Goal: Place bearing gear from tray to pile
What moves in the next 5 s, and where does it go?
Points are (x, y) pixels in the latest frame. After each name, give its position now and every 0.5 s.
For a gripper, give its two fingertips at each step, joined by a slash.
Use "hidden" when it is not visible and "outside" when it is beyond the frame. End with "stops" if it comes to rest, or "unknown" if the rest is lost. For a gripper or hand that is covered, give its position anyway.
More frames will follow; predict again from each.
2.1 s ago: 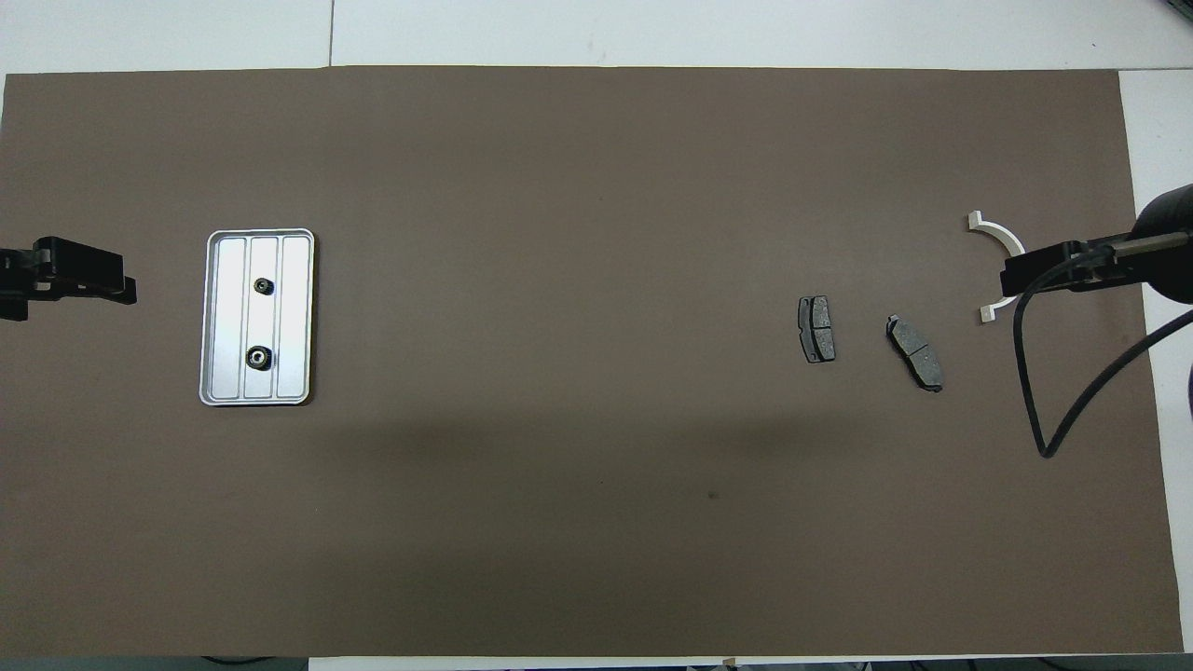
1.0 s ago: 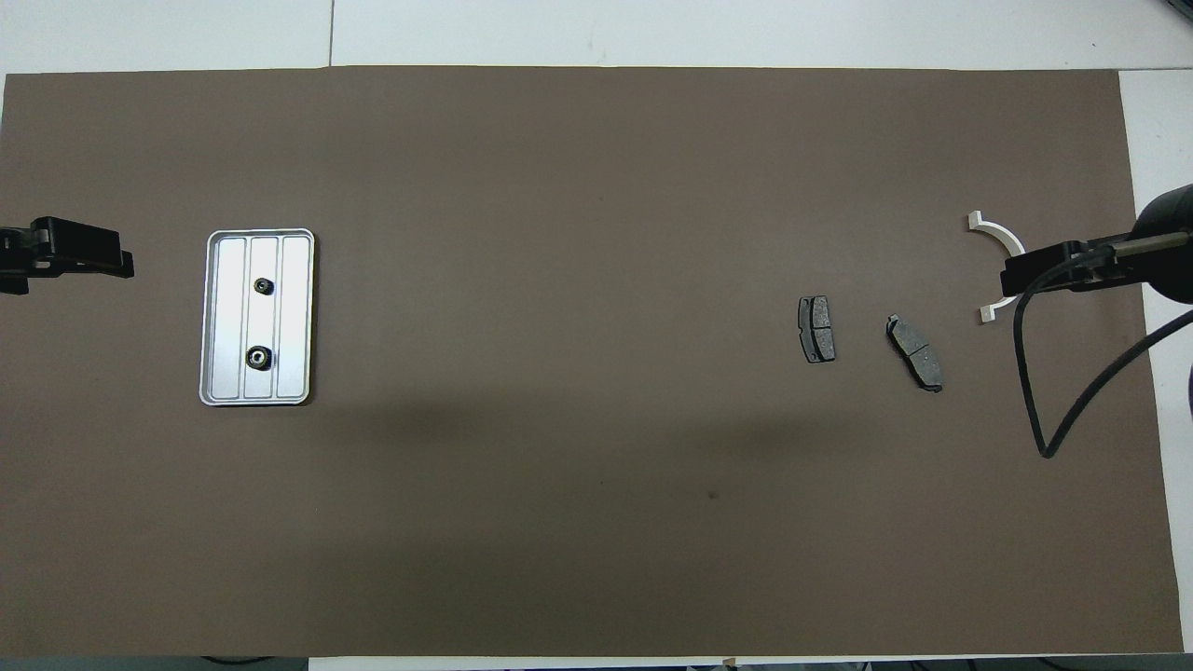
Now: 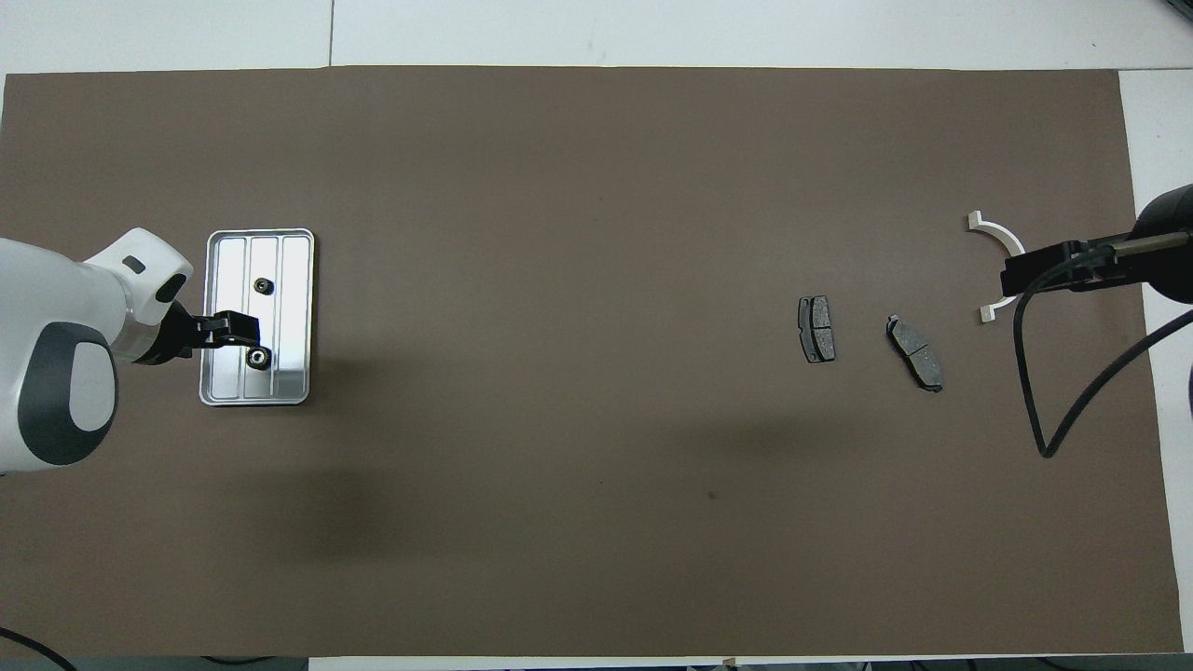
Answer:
larger black bearing gear: (259, 358) (259, 358) (259, 358) (259, 358) (257, 355) hidden hidden hidden hidden hidden (569, 350)
robot's left gripper: (249, 334)/(184, 345) (269, 352)/(227, 358) (276, 350)/(235, 356) (274, 351)/(240, 356) (268, 349)/(244, 353) (329, 298)/(304, 307) (499, 309)/(476, 321) (571, 327)/(551, 339) (572, 332)/(552, 344) (576, 339)/(556, 351) (532, 293)/(474, 324)
robot's right gripper: (1116, 272)/(1010, 282) (1116, 271)/(1011, 282) (1112, 280)/(1008, 290) (1092, 290)/(992, 300) (1004, 296)/(914, 300) (905, 302)/(825, 296) (877, 302)/(800, 291) (877, 301)/(801, 290) (877, 301)/(801, 290) (877, 301)/(801, 290) (867, 303)/(790, 292)

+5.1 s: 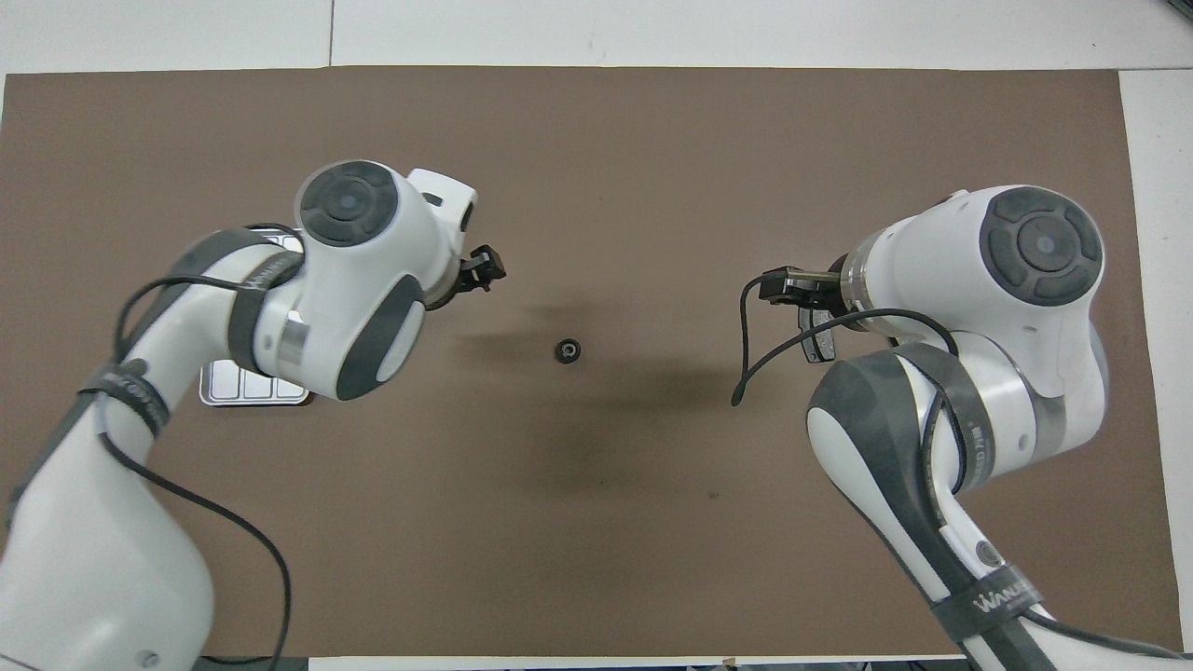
robot's left gripper: (481, 282)/(417, 309) (294, 267)/(225, 275) (280, 272)/(218, 275) (273, 279)/(232, 283) (275, 282)/(242, 286) (270, 281)/(254, 283) (257, 275)/(241, 277) (239, 267)/(222, 272) (260, 266)/(243, 272) (347, 274)/(331, 281) (528, 315)/(513, 324)
robot's right gripper: (854, 307)/(777, 294) (736, 337)/(662, 313) (650, 332)/(580, 307) (605, 350)/(543, 329) (599, 341)/(538, 321) (599, 352)/(539, 333) (594, 355)/(540, 337) (585, 351)/(549, 340) (580, 348)/(558, 341) (677, 264)/(649, 260) (918, 184)/(888, 189)

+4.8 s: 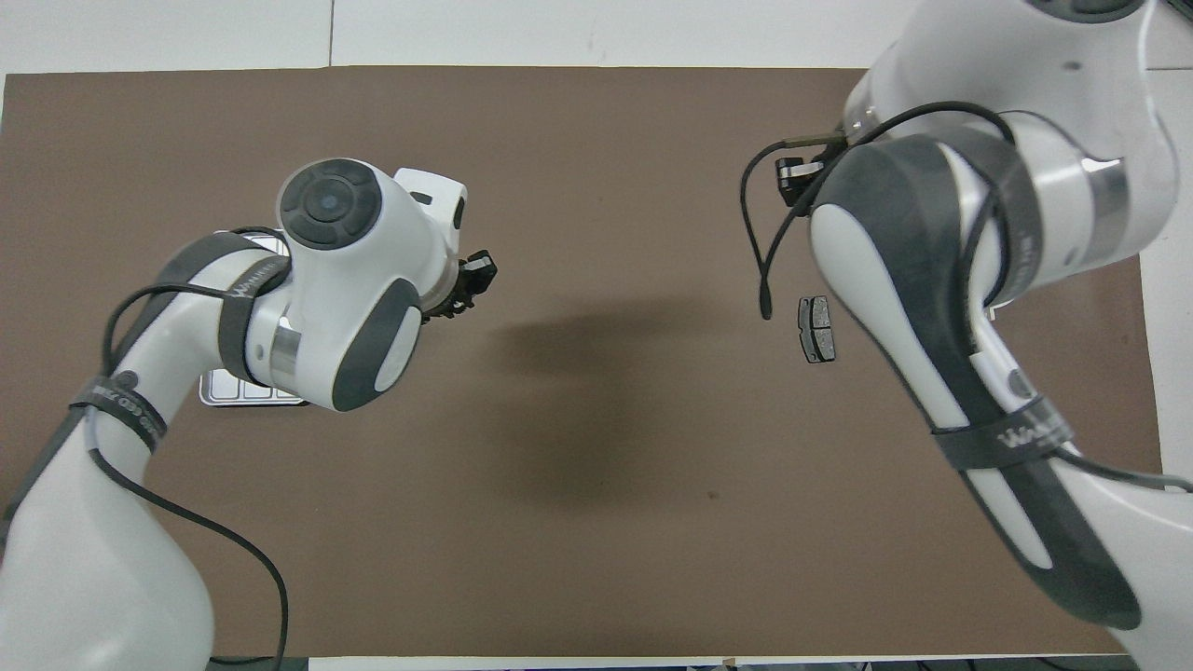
robot's left gripper: (466, 298)/(450, 306) (565, 318)/(551, 326) (565, 320)/(551, 328) (565, 319)/(544, 332) (445, 241)/(383, 286) (189, 275)/(98, 313) (171, 322)/(72, 357) (148, 300)/(53, 333) (143, 298)/(47, 331) stops
robot's right gripper: (841, 202)/(809, 204) (934, 192)/(907, 197) (927, 207)/(903, 212) (911, 210)/(888, 216) (896, 211)/(874, 217) (890, 215)/(834, 223) (730, 277)/(660, 256) (620, 332)/(555, 306) (592, 330)/(530, 307) (590, 328)/(530, 305) (593, 339)/(538, 319)

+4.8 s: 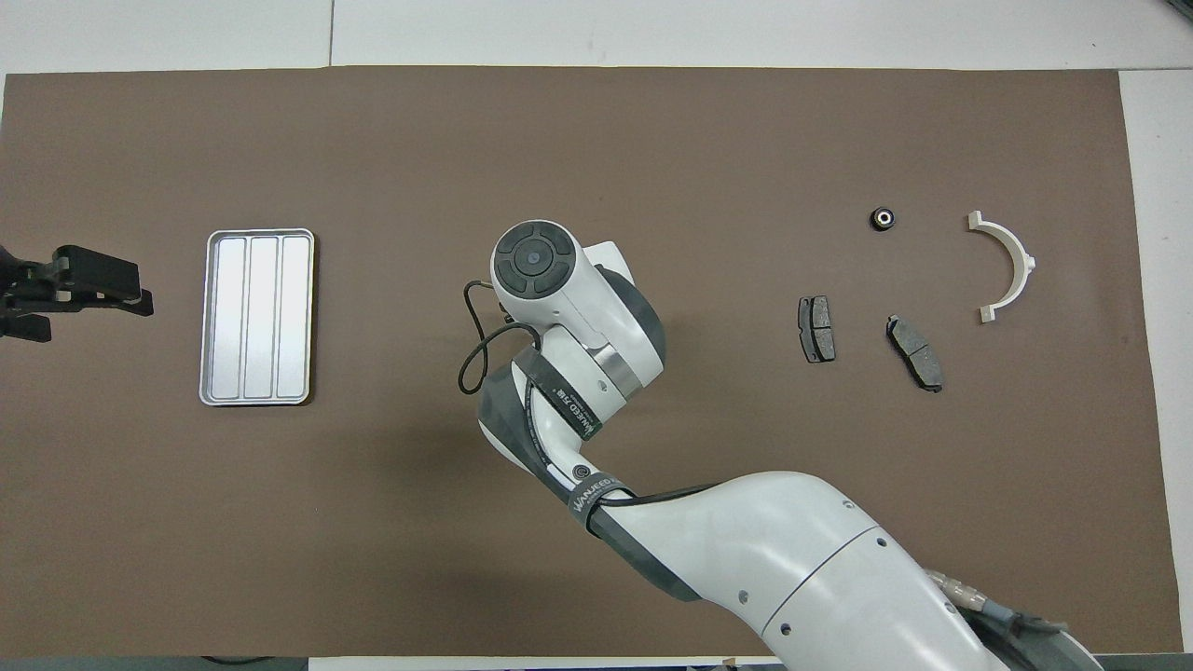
robot's right gripper: (594, 337)/(535, 315) (587, 339)/(539, 322) (569, 331)/(554, 326) (642, 275)/(625, 272) (806, 196)/(787, 197) (814, 210)/(798, 212) (801, 213)/(785, 214) (814, 207)/(770, 212) (864, 184)/(795, 191) (935, 181)/(858, 184) (1056, 234)/(958, 239)

